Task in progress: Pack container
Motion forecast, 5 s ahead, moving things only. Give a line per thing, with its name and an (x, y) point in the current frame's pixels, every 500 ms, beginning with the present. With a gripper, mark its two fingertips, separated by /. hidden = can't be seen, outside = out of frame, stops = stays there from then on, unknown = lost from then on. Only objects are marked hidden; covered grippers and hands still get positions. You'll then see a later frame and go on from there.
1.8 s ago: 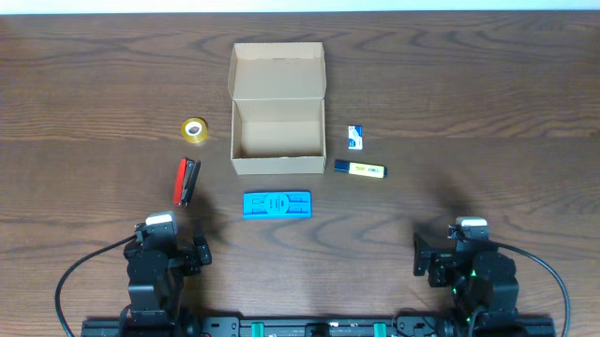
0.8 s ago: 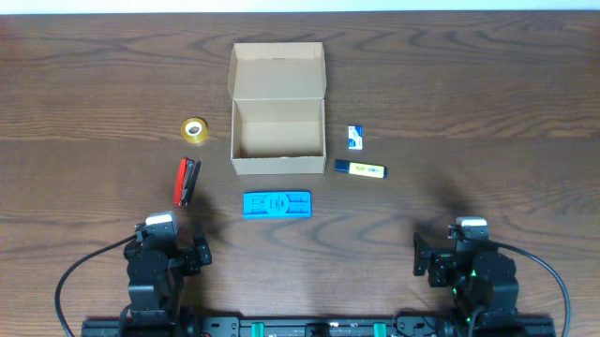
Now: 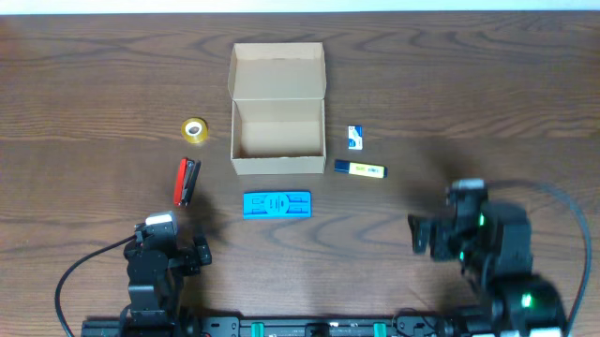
small blue and white box: (355, 138) (355, 138) (355, 138) (355, 138) hidden hidden (298, 115) (290, 125) (287, 137) (292, 147) (292, 147)
robot's right gripper: (411, 212)/(459, 207) (373, 134)/(421, 131) (348, 129)/(392, 130) (347, 138)/(382, 139) (359, 142)/(367, 142) (361, 143)/(370, 143) (329, 119)/(338, 116) (287, 131)/(295, 127) (284, 138)/(299, 130) (274, 127)/(304, 108) (335, 172)/(366, 143)

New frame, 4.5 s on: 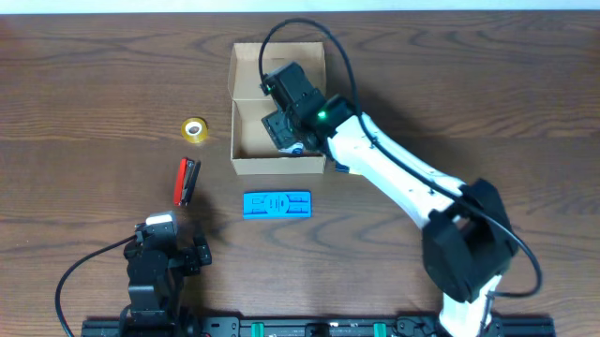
yellow highlighter with dark cap: (361, 168) (361, 168) (361, 168) (360, 169) (359, 171) (358, 153) (341, 117) (288, 118) (284, 140) hidden hidden
robot's right gripper: (274, 127)/(304, 108) (335, 172)/(366, 143) (360, 192)/(389, 158) (356, 192)/(379, 163) (363, 183)/(370, 174) (368, 179)/(374, 174) (339, 122)/(345, 115) (289, 122)/(293, 115) (288, 142)/(295, 129) (277, 124)/(288, 102) (276, 195)/(281, 154)

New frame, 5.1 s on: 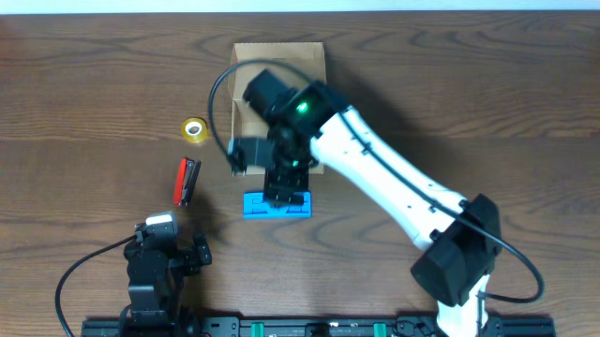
blue rectangular board eraser: (277, 204) (277, 204) (277, 204) (277, 205) (280, 211) (257, 199) (237, 175) (270, 106) (276, 121) (279, 129) (280, 136)
robot's right gripper: (274, 209)/(276, 167) (289, 237)/(289, 197) (282, 227)/(281, 185) (282, 227)/(281, 188) (287, 225)/(287, 206) (264, 244)/(263, 223) (244, 185)/(244, 163) (273, 117)/(279, 95) (277, 130)/(283, 111) (278, 141)/(286, 119) (274, 142)/(288, 104)

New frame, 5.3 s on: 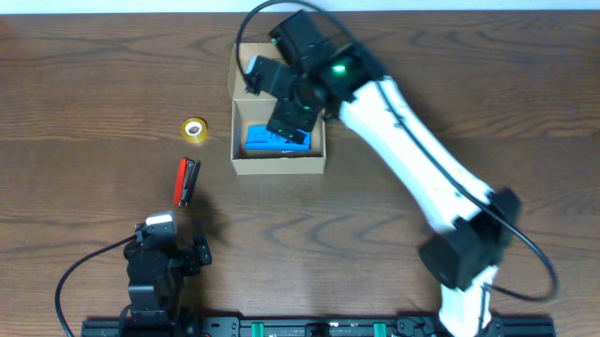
robot's left gripper: (151, 230)/(197, 224) (151, 230)/(197, 224) (151, 230)/(197, 224) (151, 230)/(197, 224) (151, 230)/(197, 224) (151, 231)/(197, 225) (141, 196)/(191, 191) (157, 182)/(203, 179) (155, 179)/(197, 181) (158, 175)/(199, 179) (176, 181)/(193, 183)
robot's right gripper: (278, 128)/(297, 81) (334, 142)/(364, 97) (379, 225)/(422, 193) (401, 246)/(449, 224) (402, 249)/(450, 228) (403, 257)/(450, 237) stops

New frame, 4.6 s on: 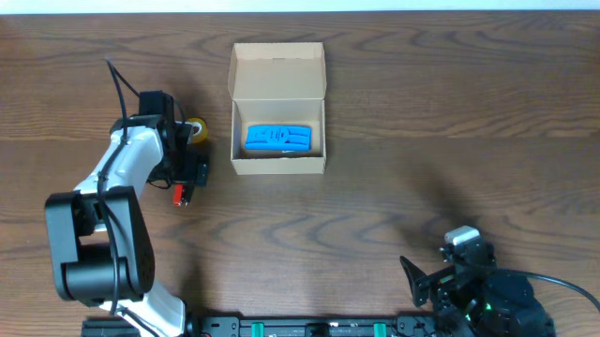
red and black stapler: (187, 182) (185, 177) hidden hidden hidden (284, 133) (276, 142) (269, 150) stops
robot's left gripper: (161, 177)/(202, 180) (181, 179)/(188, 180) (176, 149)/(183, 149) (234, 89)/(242, 92) (282, 120)/(288, 123) (283, 127)/(289, 130) (276, 128)/(297, 138) (273, 109)/(300, 119) (192, 112)/(229, 95) (173, 147)/(192, 110) (185, 161)/(194, 124)

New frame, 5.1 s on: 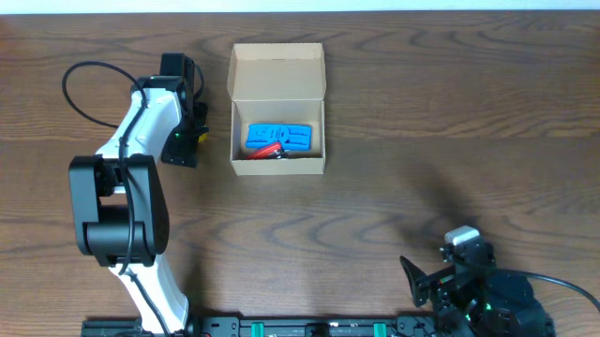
yellow tape roll: (194, 130) (194, 130) (196, 138) (195, 136) (220, 106) (260, 124) (268, 135) (257, 130) (253, 129) stops
robot's left gripper: (186, 163)/(195, 126) (186, 166)/(190, 129) (195, 155)/(196, 138) (195, 144)/(195, 142) (209, 105)/(210, 102) (260, 129)/(262, 127) (256, 143)/(271, 133) (254, 136)/(275, 121) (212, 129)/(252, 100) (200, 138)/(243, 109) (187, 149)/(232, 120)
robot's right gripper: (403, 258)/(450, 237) (403, 258)/(450, 237) (403, 258)/(450, 237) (403, 258)/(450, 237) (403, 258)/(450, 237) (403, 258)/(450, 237) (403, 258)/(450, 237) (403, 258)/(450, 237) (403, 258)/(450, 237) (403, 258)/(450, 237) (405, 222)/(457, 203)

